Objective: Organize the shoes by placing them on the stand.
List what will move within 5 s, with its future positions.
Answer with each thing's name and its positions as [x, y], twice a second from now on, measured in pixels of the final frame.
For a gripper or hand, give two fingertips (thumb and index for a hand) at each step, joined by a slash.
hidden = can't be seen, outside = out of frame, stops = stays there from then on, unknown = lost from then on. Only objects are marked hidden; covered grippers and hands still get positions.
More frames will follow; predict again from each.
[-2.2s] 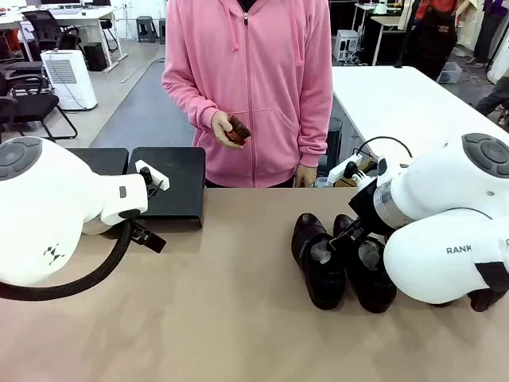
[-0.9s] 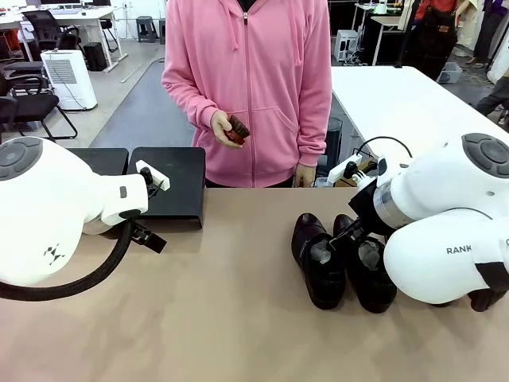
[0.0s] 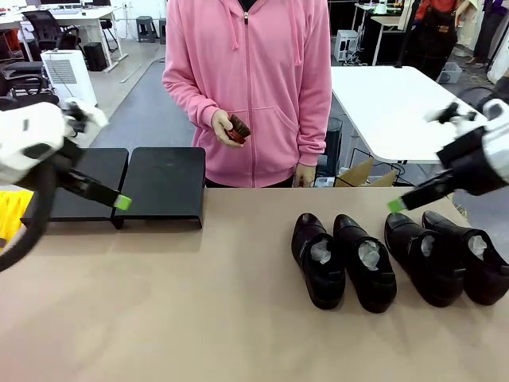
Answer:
black leather shoe: [425, 259] [425, 259] [425, 259] [423, 258] [413, 224] [360, 187] [308, 150] [276, 120] [271, 107] [264, 103] [264, 102]
brown shoe brush: [237, 130] [239, 130] [231, 130] [226, 132] [226, 131] [220, 130] [214, 130] [215, 121] [234, 99] [253, 84] [254, 83]
hand on the left: [231, 128]/[243, 146] [232, 128]/[243, 146] [224, 128]/[234, 146] [218, 131]/[227, 149] [219, 129]/[227, 147] [213, 128]/[223, 146] [208, 128]/[220, 145] [210, 123]/[220, 136] [230, 104]/[237, 102] [248, 86]/[258, 70] [249, 86]/[261, 71]
hand on the right: [296, 185]/[305, 190] [305, 182]/[312, 185] [392, 216]/[428, 222] [395, 244]/[444, 237] [388, 209]/[429, 206] [341, 173]/[374, 178] [294, 136]/[318, 149] [271, 108]/[282, 131] [279, 96]/[275, 127] [280, 91]/[268, 122] [281, 91]/[267, 120]
robot's left gripper: [126, 205]/[98, 189] [81, 194]/[58, 186] [75, 185]/[56, 179] stops
robot's right gripper: [416, 194]/[391, 206] [465, 200]/[443, 203] [470, 199]/[450, 200] [473, 200]/[453, 201] [473, 200]/[453, 201] [464, 198]/[441, 201] [439, 200]/[407, 206] [430, 205]/[397, 212] [395, 221]/[353, 230] [382, 230]/[338, 238] [379, 252]/[333, 255]

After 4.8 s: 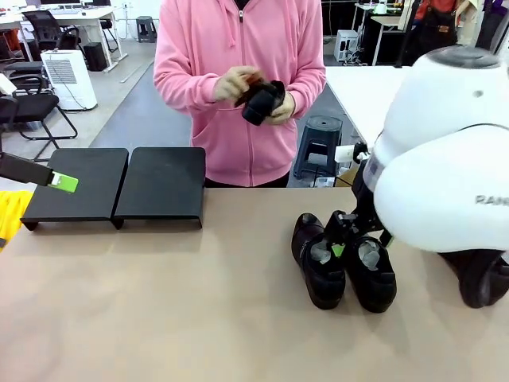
black leather shoe: [319, 261] [319, 261] [319, 261] [319, 261] [319, 261] [318, 261] [316, 260] [302, 262] [275, 269] [247, 275] [215, 274]
black leather shoe: [261, 102] [268, 103] [274, 107] [271, 96] [270, 98] [274, 110] [275, 111] [273, 110] [271, 109] [269, 108] [271, 97]
brown shoe brush: [251, 83] [258, 84] [262, 84] [259, 78] [251, 79] [250, 83] [251, 91] [252, 97] [251, 98] [250, 100] [249, 86]
hand on the left: [247, 86]/[258, 70] [253, 87]/[266, 72] [257, 86]/[270, 72] [252, 79]/[264, 64] [243, 83]/[255, 69] [241, 86]/[258, 76] [244, 89]/[266, 81] [245, 94]/[266, 89] [243, 99]/[262, 91] [242, 103]/[258, 94] [245, 87]/[251, 97]
hand on the right: [278, 91]/[265, 120] [285, 92]/[271, 121] [288, 92]/[285, 122] [284, 94]/[272, 118] [281, 103]/[276, 118] [286, 105]/[288, 118] [287, 100]/[291, 109] [283, 99]/[287, 109] [283, 97]/[288, 108] [283, 94]/[289, 108] [287, 95]/[285, 112]
robot's right gripper: [382, 243]/[337, 249] [369, 250]/[331, 250] [358, 246]/[338, 245] [346, 244]/[327, 243] [347, 260]/[328, 258] [345, 271]/[327, 269] [337, 270]/[334, 270] [323, 261]/[321, 261] [290, 261]/[288, 261] [284, 275]/[282, 275] [226, 290]/[225, 290]

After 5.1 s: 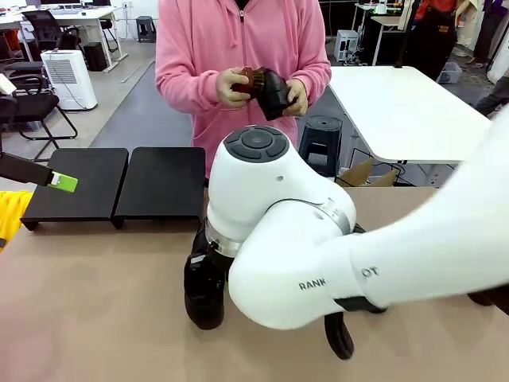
black leather shoe: [272, 93] [282, 91] [285, 86] [292, 87] [295, 85] [297, 86] [296, 92] [297, 99] [291, 101] [291, 102] [297, 103]
brown shoe brush: [248, 81] [263, 78] [267, 71] [268, 71] [269, 76] [267, 76] [268, 75] [265, 82] [271, 82] [275, 83] [274, 88]
hand on the left: [246, 80]/[249, 97] [258, 79]/[268, 63] [261, 71]/[275, 56] [264, 74]/[279, 60] [264, 80]/[280, 65] [263, 78]/[279, 63] [263, 76]/[279, 60] [265, 81]/[281, 69] [270, 78]/[289, 64] [273, 80]/[292, 67] [273, 87]/[289, 75]
hand on the right: [288, 95]/[283, 113] [296, 83]/[287, 111] [300, 80]/[270, 104] [301, 81]/[272, 101] [300, 82]/[273, 101] [301, 83]/[272, 93] [302, 85]/[271, 100] [307, 91]/[282, 118] [310, 87]/[290, 124] [306, 83]/[294, 125] [305, 81]/[300, 125]
robot's left gripper: [73, 186]/[52, 179] [73, 186]/[52, 179] [73, 186]/[52, 179] [73, 186]/[52, 179] [73, 186]/[52, 179] [73, 186]/[52, 179] [99, 189]/[75, 178] [137, 232]/[102, 222] [147, 235]/[110, 226] [164, 248]/[136, 239] [222, 259]/[197, 249]
robot's right gripper: [222, 286]/[220, 286] [212, 284]/[207, 284] [227, 278]/[200, 275] [241, 276]/[197, 272] [241, 277]/[197, 273] [243, 275]/[199, 270] [300, 256]/[253, 244] [322, 259]/[275, 243] [392, 252]/[341, 233] [400, 255]/[347, 235] [404, 256]/[351, 236]

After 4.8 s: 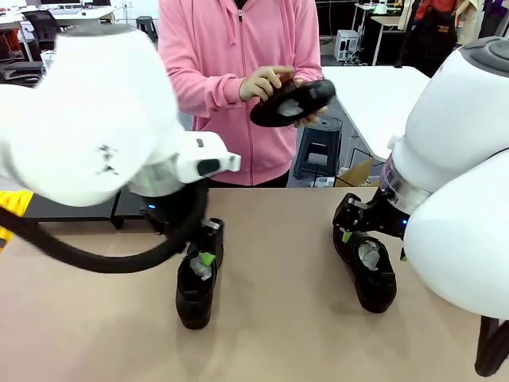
black leather shoe: [199, 276] [199, 276] [199, 276] [199, 276] [199, 276] [198, 276] [197, 276] [163, 242] [121, 200] [103, 181] [78, 161]
black leather shoe: [293, 103] [305, 103] [306, 97] [309, 92] [299, 105] [294, 111] [311, 115] hidden hidden hidden [424, 263]
brown shoe brush: [277, 84] [270, 94] [271, 89] [267, 90] [227, 110] [218, 119] [224, 117] [231, 121] [237, 128] [239, 131] [238, 126]
hand on the left: [275, 82]/[293, 69] [269, 95]/[284, 83] [268, 89]/[281, 75] [273, 82]/[269, 100] [229, 101]/[230, 116] [220, 110]/[223, 124] [226, 108]/[230, 124] [232, 112]/[235, 129] [238, 119]/[237, 136] [239, 123]/[239, 141] [237, 117]/[238, 135]
hand on the right: [301, 81]/[296, 125] [309, 82]/[306, 125] [315, 82]/[299, 119] [313, 84]/[290, 105] [309, 84]/[282, 116] [297, 87]/[279, 118] [306, 95]/[313, 120] outside outside outside [360, 190]/[377, 199]
robot's left gripper: [205, 259]/[181, 248] [219, 255]/[194, 246] [219, 266]/[193, 259] [225, 275]/[198, 271] [226, 280]/[200, 277] [215, 285]/[203, 283] [212, 284]/[210, 284] [197, 259]/[195, 258] [125, 197]/[123, 197] [107, 184]/[105, 184] [100, 178]/[98, 178]
robot's right gripper: [401, 256]/[348, 237] [411, 255]/[358, 235] [409, 256]/[356, 236] [409, 256]/[356, 236] [409, 256]/[356, 236] [409, 256]/[356, 236] [409, 256]/[356, 236] [404, 266]/[347, 250] [386, 306]/[323, 294] [388, 302]/[325, 290] [388, 302]/[326, 289]

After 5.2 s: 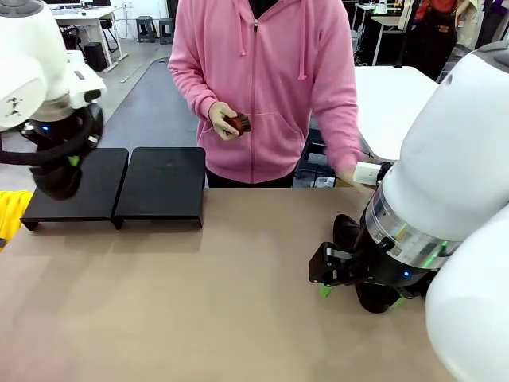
black leather shoe: [68, 153] [60, 160] [58, 168] [59, 173] stops
brown shoe brush: [237, 124] [230, 120] [231, 118] [236, 120] [238, 124] [240, 129] [233, 127] [220, 121] [208, 115] [224, 106] [241, 96]
hand on the left: [236, 115]/[238, 133] [228, 111]/[233, 128] [229, 109]/[235, 127] [235, 111]/[240, 129] [237, 116]/[240, 134] [239, 121]/[240, 139] [232, 119]/[233, 137] [219, 112]/[221, 130] [205, 105]/[208, 123] [221, 99]/[227, 105] [236, 92]/[247, 88]
hand on the right: [360, 190]/[377, 199] [310, 179]/[319, 184] [293, 175]/[299, 180] [297, 177]/[303, 181] outside outside outside outside [259, 102]/[262, 137] [267, 98]/[265, 132] [274, 95]/[268, 127]
robot's left gripper: [78, 163]/[77, 163] [59, 167]/[58, 166] [62, 177]/[61, 177] [65, 178]/[63, 178] [68, 183]/[59, 182] [70, 175]/[53, 173] [66, 167]/[48, 165] [69, 170]/[51, 169] [70, 135]/[50, 134] [149, 168]/[132, 165] [161, 216]/[147, 211]

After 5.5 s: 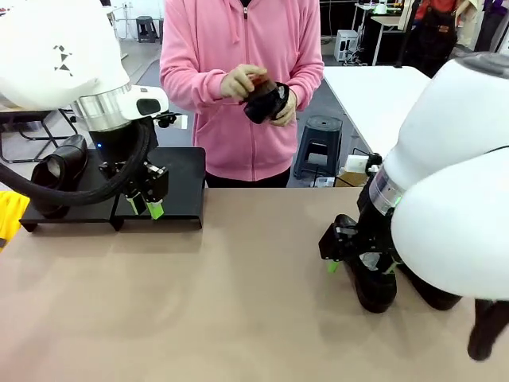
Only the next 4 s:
black leather shoe: [366, 263] [366, 263] [366, 263] [366, 263] [365, 262] [365, 260] [355, 260] [306, 268] [278, 271]
black leather shoe: [265, 103] [265, 101] [266, 99] [266, 99] [267, 107] [267, 115] [268, 121] stops
brown shoe brush: [258, 86] [257, 84] [255, 81] [255, 81] [258, 89] [261, 96] [261, 106] [248, 122] [249, 108]
hand on the left: [252, 86]/[266, 71] [251, 85]/[264, 71] [249, 84]/[262, 70] [249, 84]/[262, 72] [252, 90]/[267, 81] [255, 97]/[271, 90] [254, 105]/[272, 102] [242, 120]/[257, 120] [243, 106]/[259, 101]
hand on the right: [282, 92]/[270, 123] [282, 98]/[272, 124] [282, 105]/[274, 125] [281, 109]/[277, 125] [281, 104]/[279, 120] [280, 98]/[282, 116] [280, 93]/[285, 112] [281, 95]/[285, 112] [285, 95]/[292, 111]
robot's right gripper: [383, 271]/[331, 267] [380, 263]/[336, 263] [373, 270]/[332, 269] [374, 276]/[333, 275] [365, 275]/[343, 275] [356, 272]/[354, 272] [353, 258]/[351, 257] [303, 264]/[301, 264] [266, 286]/[264, 287]

